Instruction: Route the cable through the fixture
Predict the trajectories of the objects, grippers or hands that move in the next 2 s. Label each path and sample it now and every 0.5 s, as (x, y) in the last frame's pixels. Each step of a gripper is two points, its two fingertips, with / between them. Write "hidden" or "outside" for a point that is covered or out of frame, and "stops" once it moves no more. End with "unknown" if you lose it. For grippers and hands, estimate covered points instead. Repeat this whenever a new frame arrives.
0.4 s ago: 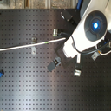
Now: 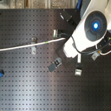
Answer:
white cable: (58, 40) (57, 38) (57, 36) (56, 35) (56, 35)
robot's right gripper: (76, 42)/(77, 41) (68, 41)/(69, 40) (66, 39)/(67, 39) (64, 39)/(65, 38) (64, 39)/(65, 38)

